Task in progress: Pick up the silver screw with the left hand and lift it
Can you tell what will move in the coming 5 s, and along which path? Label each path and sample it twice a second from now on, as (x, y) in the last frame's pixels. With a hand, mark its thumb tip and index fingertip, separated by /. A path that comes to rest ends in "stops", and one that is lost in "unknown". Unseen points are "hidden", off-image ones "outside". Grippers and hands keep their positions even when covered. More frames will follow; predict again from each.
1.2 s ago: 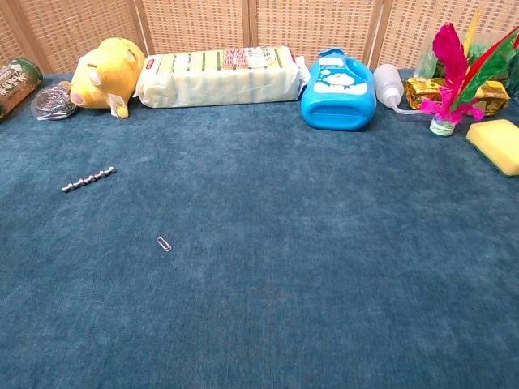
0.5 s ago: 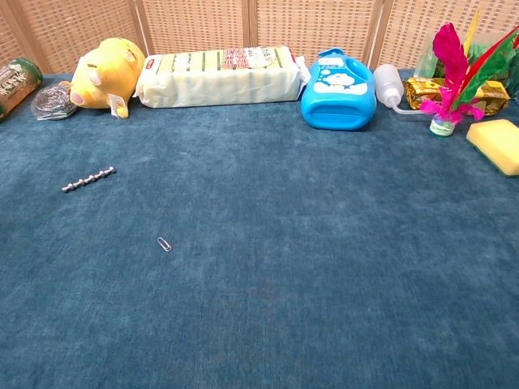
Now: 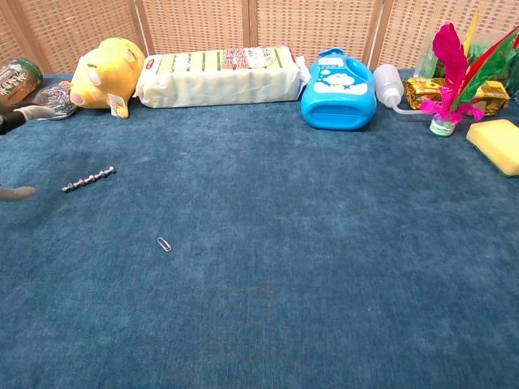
left robot hand: (35, 190)/(55, 113) (59, 191)/(78, 120) (73, 189)/(91, 120) (68, 175)/(86, 108) (58, 167)/(75, 111) (36, 185)/(45, 156) (48, 190)/(53, 168) (65, 188)/(68, 169) (72, 184)/(74, 170) (74, 186)/(77, 176) (77, 187)/(79, 177)

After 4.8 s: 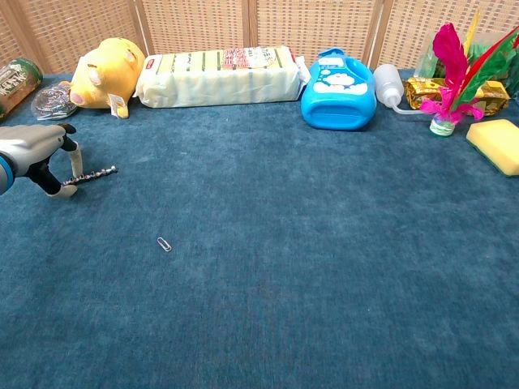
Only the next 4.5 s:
silver beaded screw: (90, 176) (90, 176) (90, 174) (89, 172) (85, 158) (83, 146) (100, 155) (104, 182) (96, 194) (110, 212)
left robot hand: (76, 187)/(79, 177) (77, 186)/(79, 177) (75, 181)/(77, 174) (74, 177)/(76, 171) (71, 157)/(74, 153) (68, 141)/(73, 137) (83, 148)/(89, 145) (87, 171)/(95, 169) (78, 180)/(87, 181) (92, 199)/(102, 199)

